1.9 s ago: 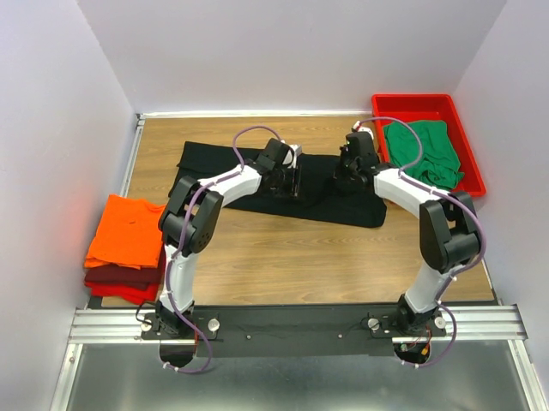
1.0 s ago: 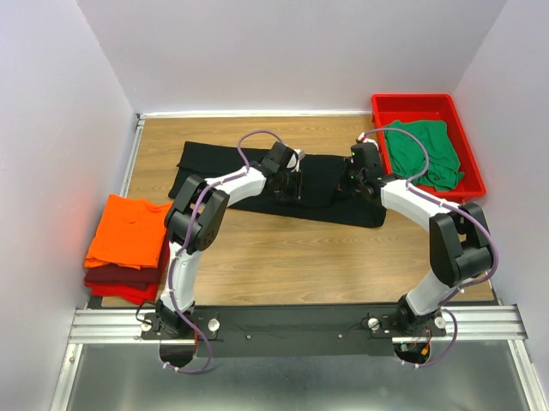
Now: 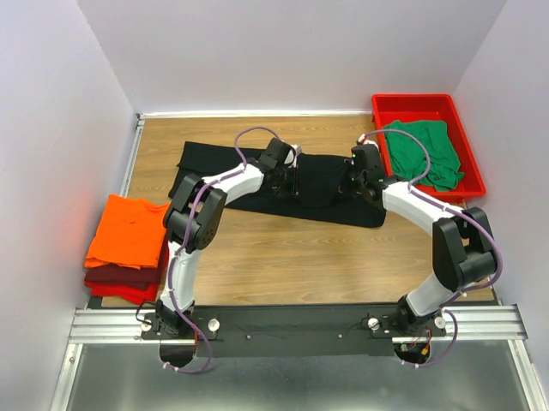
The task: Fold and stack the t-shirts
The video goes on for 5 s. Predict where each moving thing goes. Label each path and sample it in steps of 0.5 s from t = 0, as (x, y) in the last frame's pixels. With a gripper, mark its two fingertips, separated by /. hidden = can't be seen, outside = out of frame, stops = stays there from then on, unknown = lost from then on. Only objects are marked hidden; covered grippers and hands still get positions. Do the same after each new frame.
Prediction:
robot's left gripper: (300, 199)/(302, 199) (301, 201)/(306, 201) (303, 201)/(308, 201) (300, 202)/(307, 202) (305, 202)/(308, 202) (304, 200)/(304, 200) (296, 195)/(296, 195) (295, 200)/(295, 200) (290, 201)/(296, 201) (264, 171)/(269, 171) (252, 187)/(255, 187)
robot's right gripper: (340, 186)/(340, 186) (340, 186)/(340, 186) (340, 186)/(340, 186) (340, 187)/(340, 187) (340, 187)/(340, 187) (340, 187)/(340, 187) (332, 199)/(332, 199) (336, 208)/(336, 208) (336, 207)/(348, 210) (333, 172)/(346, 175) (330, 161)/(342, 164)

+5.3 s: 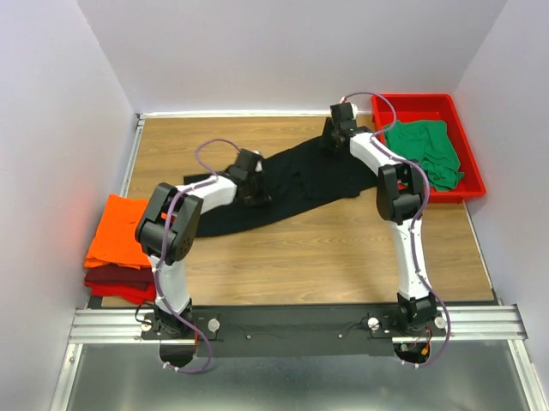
black t-shirt: (283, 183) (300, 208) (301, 206) (304, 208) stops
robot's left gripper: (269, 203)/(272, 203) (305, 226)/(308, 226) (270, 228)/(274, 228) (278, 241)/(282, 241) (290, 252)/(293, 252) (286, 240)/(290, 240) (261, 185)/(266, 184) (239, 172)/(244, 172) (241, 192)/(246, 191) stops
robot's right gripper: (323, 146)/(335, 149) (305, 139)/(323, 141) (323, 137)/(344, 141) (315, 154)/(334, 156) (280, 153)/(301, 149) (289, 139)/(311, 137) (330, 122)/(348, 126) (330, 140)/(341, 144) (332, 141)/(341, 145) (331, 140)/(337, 143) (331, 141)/(337, 144)

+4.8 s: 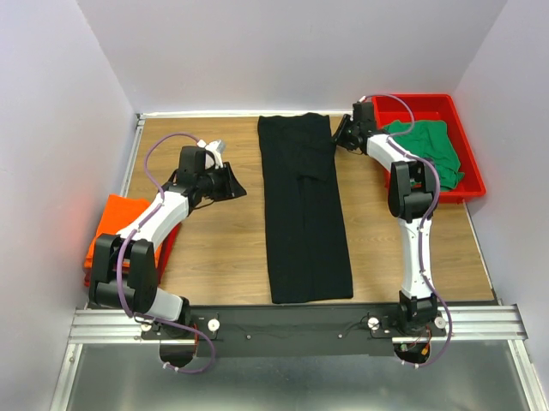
robot's left gripper: (241, 192)/(246, 192) (241, 194)/(246, 193) (241, 194)/(246, 193) (241, 195)/(246, 194) (241, 195)/(246, 194) (250, 206)/(255, 205) (261, 233)/(266, 231) (270, 247)/(276, 246) (286, 276)/(289, 277) (279, 292)/(280, 292) (274, 290)/(275, 290)
robot's right gripper: (331, 141)/(337, 143) (333, 143)/(334, 143) (332, 138)/(332, 138) (293, 146)/(293, 146) (286, 160)/(297, 162) (313, 160)/(315, 161) (319, 175)/(324, 176) (328, 202)/(340, 206) (329, 255)/(340, 259) (336, 285)/(347, 290) (341, 287)/(348, 291)

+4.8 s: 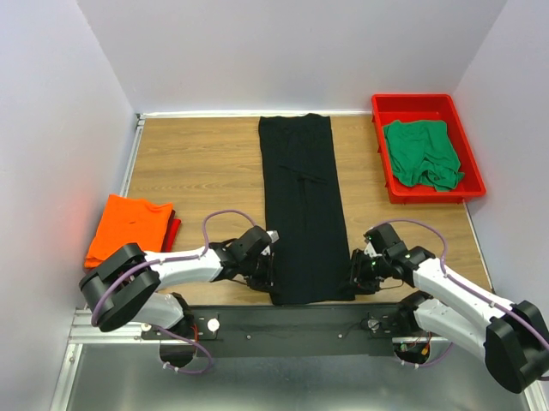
black t-shirt: (305, 212) (302, 209) (302, 209) (299, 198) (298, 190) stops
robot's left gripper: (278, 293)/(279, 293) (267, 282)/(268, 282) (275, 244)/(278, 244) (278, 198)/(280, 198) (270, 178)/(272, 177) (259, 193)/(263, 193) (265, 253)/(269, 253) (260, 267)/(269, 266) (261, 269)/(269, 268) (264, 270)/(269, 270) (267, 272)/(267, 272)
robot's right gripper: (339, 288)/(346, 291) (343, 278)/(352, 282) (338, 249)/(349, 253) (321, 196)/(332, 199) (312, 174)/(325, 177) (318, 185)/(334, 188) (316, 250)/(329, 252) (332, 259)/(345, 263) (337, 265)/(350, 269) (336, 265)/(347, 268) (338, 264)/(338, 264)

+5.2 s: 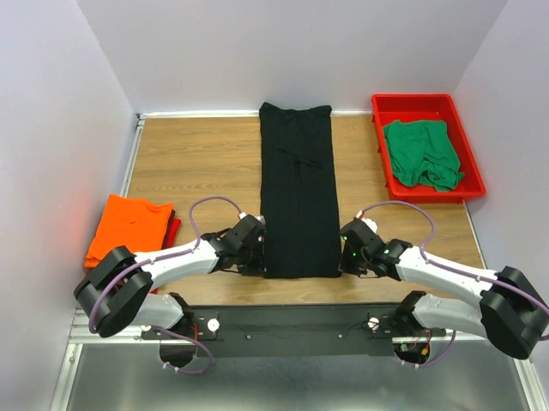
black t-shirt: (299, 193) (301, 202) (301, 189) (300, 178) (300, 170) stops
robot's left gripper: (267, 274)/(267, 274) (265, 284)/(265, 284) (280, 242)/(280, 242) (279, 205)/(279, 205) (277, 181)/(277, 181) (273, 172)/(273, 172) (270, 171)/(270, 171) (257, 163)/(265, 161) (274, 164)/(274, 164) stops
robot's right gripper: (337, 267)/(337, 267) (342, 274)/(342, 274) (334, 234)/(334, 234) (323, 202)/(323, 202) (328, 179)/(328, 179) (326, 167)/(326, 167) (331, 168)/(331, 168) (324, 161)/(342, 167) (313, 167)/(323, 169) (301, 168)/(310, 170) (308, 167)/(319, 168)

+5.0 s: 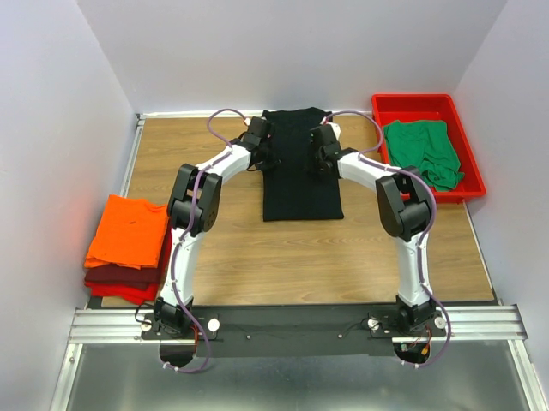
black t-shirt: (301, 165) (301, 165) (301, 165) (301, 165) (301, 165) (298, 177) (291, 206) stops
robot's left gripper: (275, 166)/(275, 166) (275, 165)/(275, 165) (272, 159)/(272, 159) (271, 160)/(271, 160) (269, 164)/(269, 164) (266, 175)/(266, 175) (256, 204)/(256, 204) (251, 187)/(254, 186) (245, 249)/(250, 247) (249, 272)/(256, 270) (249, 274)/(258, 271)
robot's right gripper: (308, 167)/(319, 168) (315, 164)/(326, 166) (318, 163)/(328, 165) (319, 161)/(330, 164) (319, 161)/(331, 163) (322, 175)/(333, 178) (316, 209)/(328, 212) (322, 205)/(339, 209) (328, 259)/(340, 263) (330, 270)/(340, 274) (327, 269)/(337, 274)

